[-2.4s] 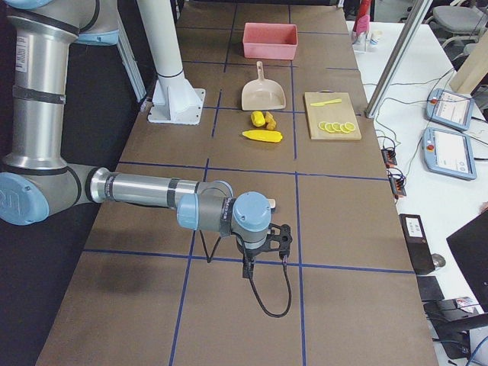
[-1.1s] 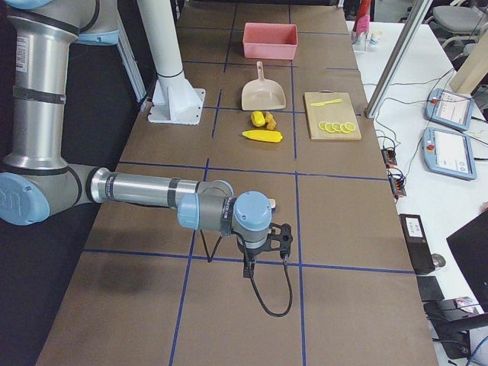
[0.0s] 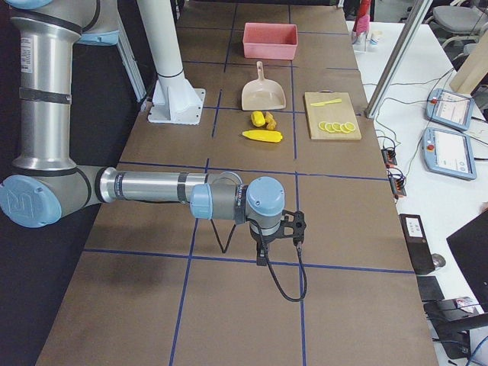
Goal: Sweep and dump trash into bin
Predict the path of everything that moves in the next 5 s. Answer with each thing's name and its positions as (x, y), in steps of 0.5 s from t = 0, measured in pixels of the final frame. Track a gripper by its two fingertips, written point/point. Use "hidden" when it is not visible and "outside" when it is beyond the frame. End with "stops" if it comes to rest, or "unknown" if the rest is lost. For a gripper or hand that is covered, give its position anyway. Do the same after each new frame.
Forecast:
beige hand brush with dark bristles: hidden hidden hidden (244, 204) (244, 204) (244, 204) (244, 204) (246, 199) (247, 194) (249, 188) (253, 181)
robot's left gripper: outside/(276, 1) (283, 14)/(272, 17) (283, 27)/(269, 29) (282, 34)/(267, 35) (281, 39)/(266, 40) (281, 40)/(266, 41) (281, 40)/(266, 41) (281, 40)/(266, 41) (280, 42)/(264, 43) (274, 51)/(258, 52) (270, 62)/(254, 61)
robot's right gripper: (265, 231)/(262, 258) (265, 229)/(263, 256) (267, 213)/(267, 240) (266, 191)/(262, 214) (249, 180)/(244, 200) (234, 185)/(229, 203) (229, 190)/(224, 207) (227, 199)/(225, 206) (227, 193)/(226, 199) (232, 182)/(230, 188) (238, 172)/(237, 177)

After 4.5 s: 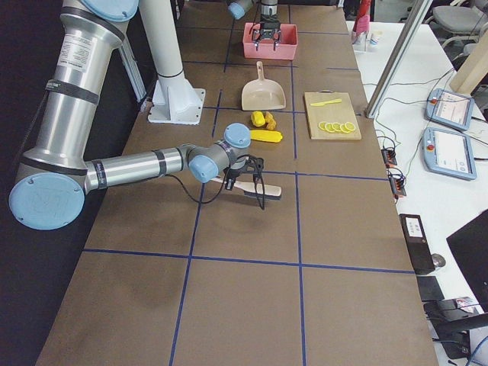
beige hand brush with dark bristles: (249, 188) (253, 181) (256, 175) (257, 173) (257, 173) (257, 173) (257, 173) (257, 172) (256, 166) (255, 152) (253, 141)
robot's left gripper: (274, 51)/(258, 52) (270, 61)/(254, 61) (270, 68)/(255, 67) (267, 74)/(252, 72) (268, 75)/(253, 74) (268, 77)/(254, 77) (265, 78)/(256, 77) (263, 77)/(258, 77) (265, 76)/(259, 76) stops
robot's right gripper: (232, 182)/(230, 188) (238, 172)/(237, 177) (239, 169)/(237, 174) (239, 168)/(238, 173) (239, 168)/(238, 173) (239, 168)/(238, 173) (239, 168)/(238, 173) (239, 168)/(238, 173) (239, 164)/(238, 169) (241, 147)/(240, 152) (236, 136)/(236, 140)

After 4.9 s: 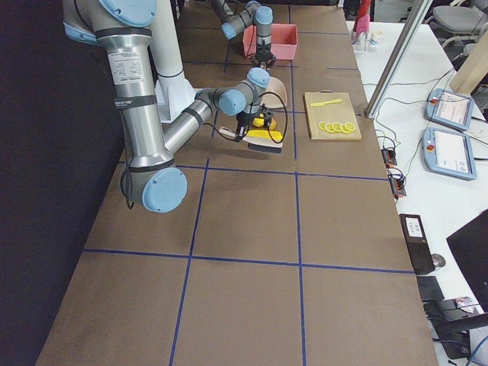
beige hand brush with dark bristles: (253, 141) (253, 139) (253, 137) (253, 132) (251, 123) (252, 114) (253, 103) (255, 98) (256, 95) stops
yellow corn cob: (263, 136) (263, 135) (264, 135) (263, 131) (262, 122) (261, 115) (259, 110) (261, 107) (263, 105) stops
yellow toy potato: (258, 118) (258, 118) (258, 118) (257, 115) (257, 110) (256, 104) (256, 99) (254, 98) stops
tan ginger root: (270, 120) (270, 120) (270, 120) (269, 117) (267, 111) (265, 104) (262, 97) hidden hidden hidden hidden
robot's right gripper: (237, 137)/(236, 141) (233, 134)/(232, 138) (235, 135)/(235, 138) (237, 130)/(237, 133) (235, 121)/(235, 125) (236, 110)/(236, 113) (238, 100)/(238, 104) (239, 96)/(239, 99) (241, 94)/(242, 97) stops

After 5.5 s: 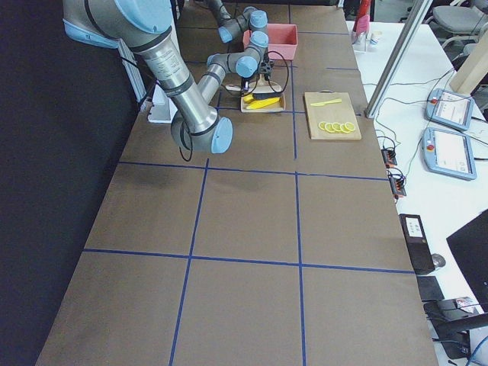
beige hand brush with dark bristles: (256, 91) (260, 86) (264, 81) (268, 76) (271, 81) (272, 88) (274, 96) (273, 100) (271, 104) (270, 107) (269, 122)
yellow corn cob: (263, 103) (263, 103) (262, 102) (262, 102) (260, 103) (258, 104) (256, 106) (256, 104) (256, 102) (257, 100) (266, 92)
yellow toy potato: (251, 98) (250, 98) (250, 98) (249, 98) (247, 98) (245, 98) (244, 98) (243, 97) (244, 96) (244, 94) (252, 86)
robot's left gripper: (266, 79)/(260, 79) (265, 79)/(260, 80) (265, 80)/(259, 80) (263, 81)/(258, 81) (261, 83)/(256, 83) (258, 83)/(253, 82) (256, 82)/(251, 81) (257, 80)/(251, 79) (257, 80)/(251, 80) (257, 81)/(251, 80) (261, 78)/(255, 77)
robot's right gripper: (241, 90)/(241, 94) (241, 89)/(241, 93) (242, 82)/(242, 86) (251, 74)/(250, 78) (253, 78)/(252, 83) (254, 87)/(253, 92) (255, 94)/(255, 98) (255, 96)/(255, 101) (254, 101)/(253, 105) (254, 104)/(253, 108) (253, 117)/(252, 121)

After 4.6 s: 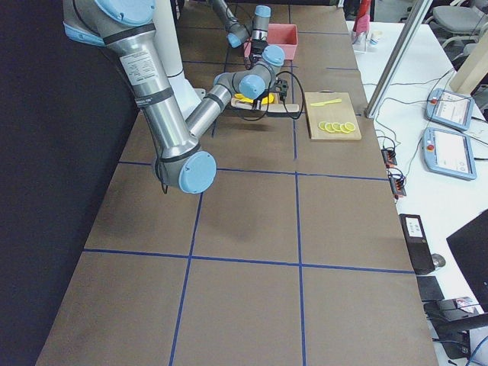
beige hand brush with dark bristles: (270, 108) (269, 127) (267, 150) (263, 171) (255, 188) (249, 196) (242, 201) stops
beige dustpan: (254, 88) (266, 82) (274, 67) (276, 48) (276, 33) (277, 27) (279, 22) (278, 16) (278, 10) (277, 4) (276, 3)
yellow corn cob: (257, 99) (269, 89) (277, 73) (279, 54) (279, 38) (281, 32) (282, 27) (282, 20) (282, 13) (281, 5) (280, 4)
yellow toy potato: (244, 94) (254, 83) (261, 67) (264, 50) (264, 35) (265, 29) (267, 25) (267, 18) (268, 11) (268, 4) (268, 3)
tan ginger root: hidden hidden hidden (275, 48) (275, 33) (277, 27) (278, 22) (277, 15) (277, 8) (276, 2) hidden
robot's left gripper: (257, 81)/(251, 80) (264, 75)/(258, 74) (272, 58)/(266, 58) (269, 37)/(263, 37) (268, 23)/(262, 23) (269, 17)/(264, 17) (269, 15)/(264, 16) (270, 14)/(265, 14) (266, 4)/(261, 5) outside outside
robot's right gripper: (253, 107)/(253, 111) (252, 122)/(251, 127) (248, 151)/(248, 156) (246, 166)/(246, 171) (237, 186)/(236, 191) (228, 197)/(227, 202) (223, 197)/(223, 203) (225, 188)/(223, 203) (238, 179)/(234, 198) (245, 175)/(241, 194) (248, 175)/(243, 195)

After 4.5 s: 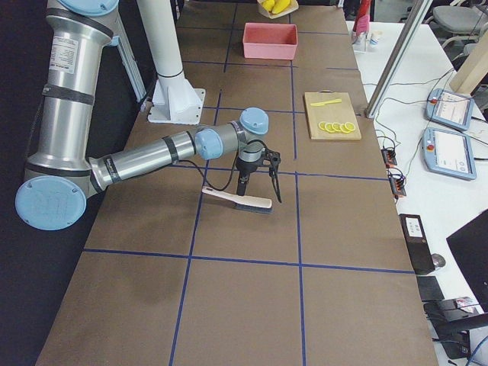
yellow corn cob: (281, 5) (280, 4) (280, 3) (279, 3) (278, 6) (277, 9) (277, 15) (276, 26) (276, 37) stops
robot's right gripper: (245, 175)/(241, 194) (248, 175)/(243, 195) (248, 175)/(243, 195) (248, 177)/(243, 196) (247, 178)/(242, 198) (248, 178)/(242, 198) (254, 177)/(249, 198) (257, 178)/(251, 198) (257, 178)/(252, 199) (258, 179)/(252, 200) (257, 185)/(252, 206)

